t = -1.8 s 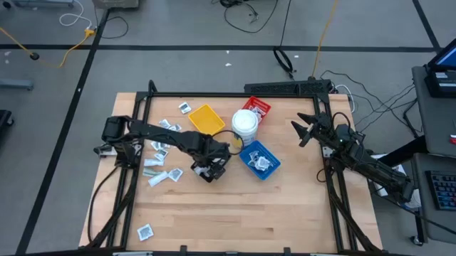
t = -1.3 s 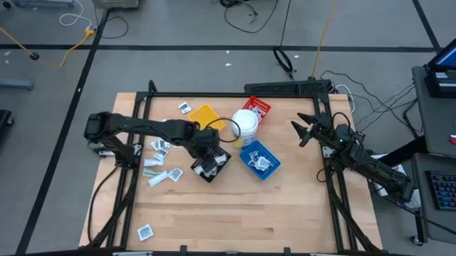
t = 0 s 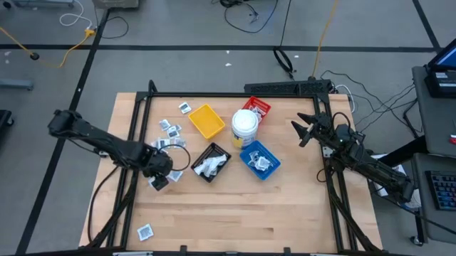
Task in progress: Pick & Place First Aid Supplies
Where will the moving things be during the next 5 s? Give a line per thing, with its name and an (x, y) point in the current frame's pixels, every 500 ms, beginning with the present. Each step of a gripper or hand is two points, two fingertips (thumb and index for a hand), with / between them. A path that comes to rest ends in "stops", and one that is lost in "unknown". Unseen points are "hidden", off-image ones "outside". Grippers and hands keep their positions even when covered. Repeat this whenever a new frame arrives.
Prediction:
white wrapped gauze roll: (158, 178) (158, 178) (158, 178) (158, 177) hidden hidden hidden hidden (212, 165) stops
robot's left gripper: (154, 173)/(161, 183) (157, 177)/(165, 186) (160, 179)/(161, 179) (159, 177)/(160, 177) (158, 176)/(158, 176) (181, 168)/(181, 168) (202, 162)/(202, 162) (207, 161)/(208, 163) (202, 156)/(209, 165) (179, 160)/(184, 170) (153, 164)/(158, 175)

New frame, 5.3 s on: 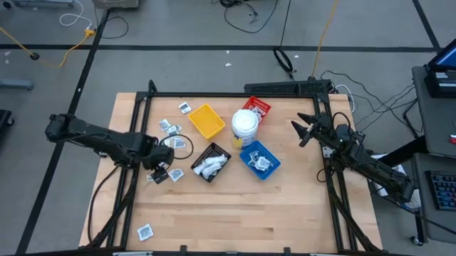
green-printed gauze roll: (156, 176) (156, 177) (157, 178) (156, 180) (151, 177) (165, 172) (183, 169) (202, 166) (207, 166) stops
robot's left gripper: (154, 167)/(160, 176) (158, 171)/(163, 181) (159, 175)/(164, 184) (160, 181)/(160, 181) (155, 177)/(155, 177) (166, 173)/(166, 173) (194, 163)/(194, 163) (208, 160)/(208, 160) (209, 160)/(211, 162) (209, 156)/(216, 167) (199, 151)/(204, 165)

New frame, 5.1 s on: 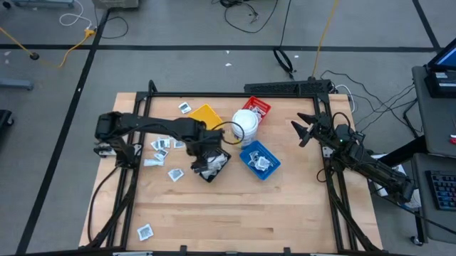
white wrapped gauze roll: (153, 163) (153, 163) (153, 163) (153, 163) (153, 163) (154, 163) (154, 163) (154, 162) (154, 162) (156, 166) (158, 171)
robot's left gripper: (195, 151)/(199, 165) (166, 153)/(168, 167) (152, 155)/(156, 168) (154, 160)/(160, 172) (153, 161)/(158, 173) (155, 162)/(159, 176) (154, 162)/(159, 175) (156, 157)/(163, 169) (150, 161)/(160, 170) (154, 163)/(165, 170) (159, 169)/(165, 173)

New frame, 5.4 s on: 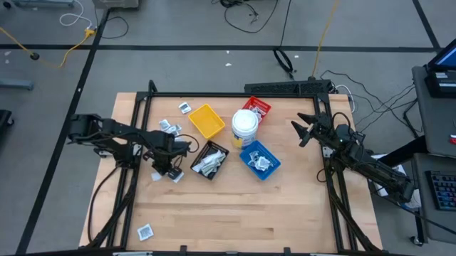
white wrapped gauze roll: (160, 174) (161, 162) (161, 150) (173, 152) (188, 157) (203, 163) (206, 161) (208, 160) stops
robot's left gripper: (164, 175)/(165, 175) (163, 169)/(163, 169) (166, 164)/(166, 164) (195, 149)/(195, 149) (208, 154)/(208, 154) (207, 153)/(212, 155) (203, 154)/(215, 161) (185, 157)/(194, 167) (166, 183)/(174, 194) (146, 206)/(153, 218) (136, 219)/(142, 231)

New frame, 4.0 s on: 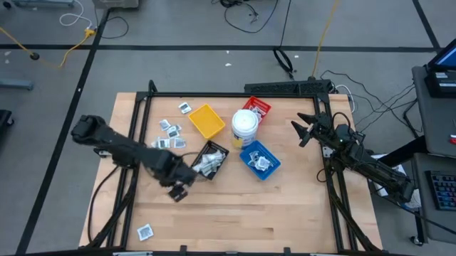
square wipe packet: (145, 232) hidden hidden hidden hidden hidden hidden hidden (171, 144) (178, 129) (197, 115)
robot's left gripper: (166, 183)/(174, 194) (146, 206)/(153, 218) (136, 219)/(142, 231) (141, 221)/(147, 233) (145, 224)/(147, 229) (150, 218)/(150, 218) (148, 204)/(148, 204) (162, 184)/(162, 184) (174, 147)/(174, 147) (177, 128)/(177, 128) (197, 112)/(197, 112)

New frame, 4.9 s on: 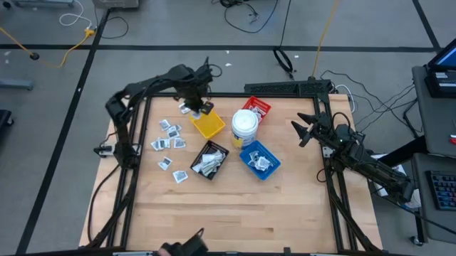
square wipe packet: (197, 114) (201, 116) (204, 118) stops
human hand: (156, 255)/(160, 250) (163, 254)/(168, 248) (169, 253)/(176, 246) outside outside outside outside outside outside outside outside
robot's left gripper: (196, 113)/(196, 113) (200, 118)/(200, 118) (200, 116)/(207, 120) (198, 111)/(207, 116) (193, 122)/(202, 128) (183, 141)/(190, 150) (176, 156)/(182, 166) (173, 164)/(180, 174) (177, 170)/(182, 180) (177, 173)/(182, 182) (176, 176)/(176, 177)

